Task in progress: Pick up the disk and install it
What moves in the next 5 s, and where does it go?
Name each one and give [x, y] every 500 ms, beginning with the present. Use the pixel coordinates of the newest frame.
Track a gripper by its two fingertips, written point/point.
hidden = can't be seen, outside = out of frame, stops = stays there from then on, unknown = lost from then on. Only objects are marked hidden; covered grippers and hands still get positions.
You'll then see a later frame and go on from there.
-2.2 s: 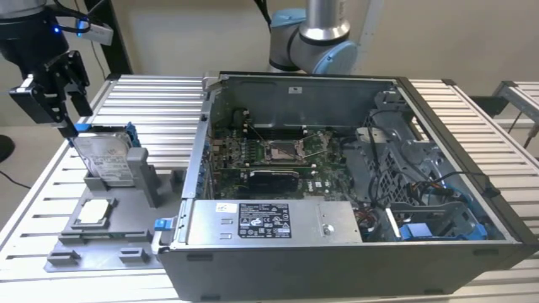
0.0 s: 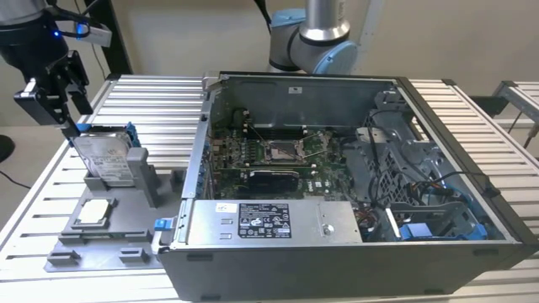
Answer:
gripper: [86, 103]/[67, 136] [85, 104]/[66, 136] [85, 104]/[66, 136] [85, 105]/[67, 137] [85, 105]/[67, 137] [86, 106]/[67, 138] [86, 107]/[68, 139] [87, 107]/[69, 140] [88, 108]/[71, 141] [88, 112]/[71, 145] [90, 116]/[72, 149]

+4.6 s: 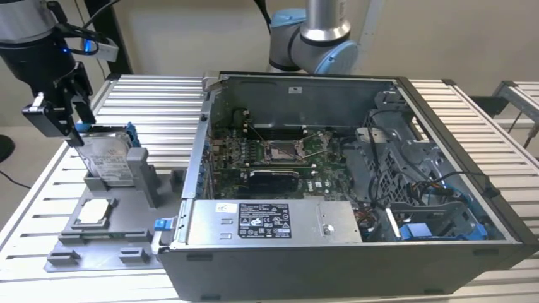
gripper: [89, 113]/[71, 146] [91, 116]/[72, 150] [93, 119]/[74, 153] [95, 121]/[77, 155] [96, 121]/[78, 155] [96, 122]/[79, 155] [91, 143]/[91, 143] stops

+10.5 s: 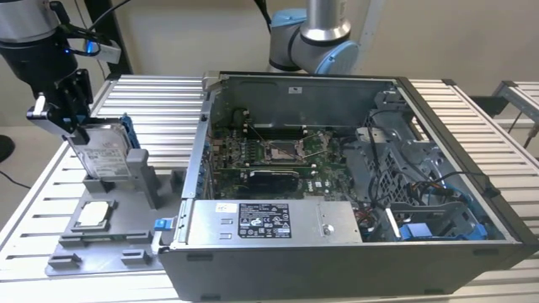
hard disk in blue caddy: [105, 149] [104, 146] [103, 145] [103, 144] [103, 144] [101, 142] [101, 140] [100, 138] [99, 136] [97, 133] [95, 129]
gripper: [84, 135]/[84, 135] [82, 132]/[82, 132] [81, 130]/[81, 130] [81, 130]/[81, 130] [81, 129]/[81, 129] [80, 128]/[80, 128] [79, 126]/[79, 126] [78, 124]/[78, 124] [77, 121]/[77, 121] [75, 118]/[75, 118] [72, 113]/[72, 113]

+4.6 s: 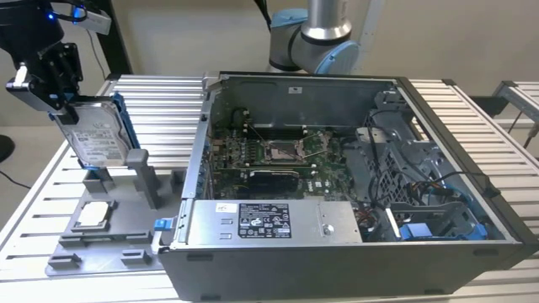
hard disk in blue caddy: [97, 132] [95, 129] [93, 125] [92, 120] [90, 116] [88, 111] [86, 107] [84, 103] [82, 99] [80, 96] [79, 92]
gripper: [74, 117]/[74, 117] [72, 112]/[72, 112] [70, 108]/[70, 108] [67, 104]/[67, 104] [65, 99]/[65, 99] [62, 94]/[62, 94] [59, 89]/[59, 89] [57, 84]/[57, 84] [55, 80]/[55, 80] [53, 76]/[53, 76] [50, 72]/[50, 72]

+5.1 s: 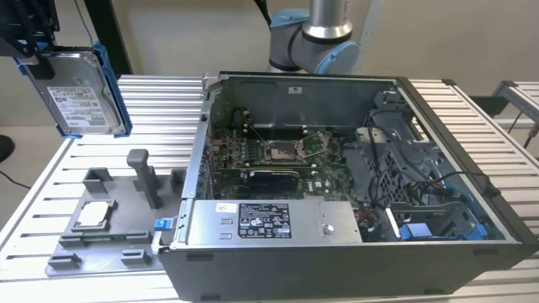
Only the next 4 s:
hard disk in blue caddy: [78, 92] [77, 88] [75, 83] [72, 79] [71, 76] [69, 72] [67, 68] [65, 64] [63, 60]
gripper: [50, 71]/[50, 71] [48, 67]/[48, 67] [46, 63]/[46, 63] [43, 57]/[43, 57] [40, 52]/[40, 52] [38, 48]/[38, 48] [36, 43]/[36, 43] [35, 43]/[35, 43] [33, 39]/[33, 39]

